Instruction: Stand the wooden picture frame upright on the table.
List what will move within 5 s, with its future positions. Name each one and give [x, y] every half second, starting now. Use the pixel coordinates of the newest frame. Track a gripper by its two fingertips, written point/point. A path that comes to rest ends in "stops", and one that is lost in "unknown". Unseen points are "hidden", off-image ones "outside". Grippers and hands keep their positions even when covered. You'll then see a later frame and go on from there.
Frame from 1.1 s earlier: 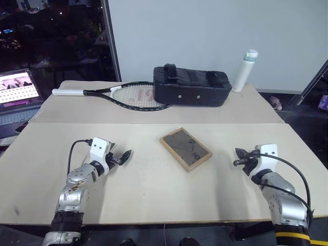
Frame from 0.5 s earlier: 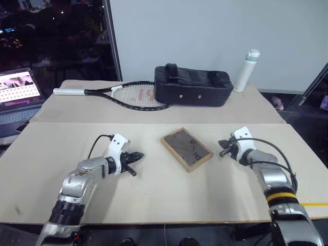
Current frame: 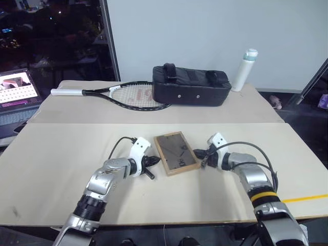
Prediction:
wooden picture frame: [177, 153] [168, 158] [161, 162] [158, 163] [163, 164] [170, 166] [170, 166] [171, 165] [168, 159] [170, 151] [173, 145]
left gripper: [161, 158]/[159, 158] [149, 160]/[148, 161] [141, 161]/[140, 162] [133, 160]/[132, 161] [137, 166]/[136, 167] [153, 174]/[151, 175] [156, 172]/[153, 174] [178, 183]/[172, 187] [171, 174]/[167, 178] [168, 167]/[164, 171] [169, 161]/[165, 166]
right gripper: [193, 151]/[194, 150] [190, 158]/[191, 157] [190, 159]/[191, 158] [190, 159]/[191, 158] [187, 157]/[188, 156] [188, 160]/[188, 159] [197, 170]/[198, 169] [189, 174]/[189, 172] [194, 169]/[195, 168] [195, 156]/[199, 150] [183, 148]/[192, 134]

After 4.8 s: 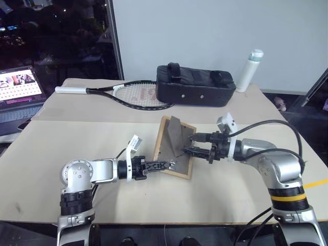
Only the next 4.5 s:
wooden picture frame: [175, 148] [170, 141] [165, 135] [164, 130] [164, 131] [165, 132] [176, 130] [188, 128] [190, 128] [187, 130]
left gripper: [171, 165]/[167, 168] [166, 156]/[162, 163] [160, 148]/[156, 159] [160, 141]/[156, 153] [160, 142]/[156, 155] [157, 144]/[152, 155] [146, 147]/[139, 151] [135, 149]/[127, 147] [130, 150]/[121, 146] [131, 150]/[121, 145]
right gripper: [180, 150]/[188, 137] [188, 145]/[197, 129] [195, 140]/[205, 122] [190, 137]/[198, 115] [183, 138]/[184, 122] [180, 138]/[176, 127] [186, 135]/[185, 129] [192, 132]/[194, 131] [193, 134]/[196, 135] [188, 141]/[191, 142]

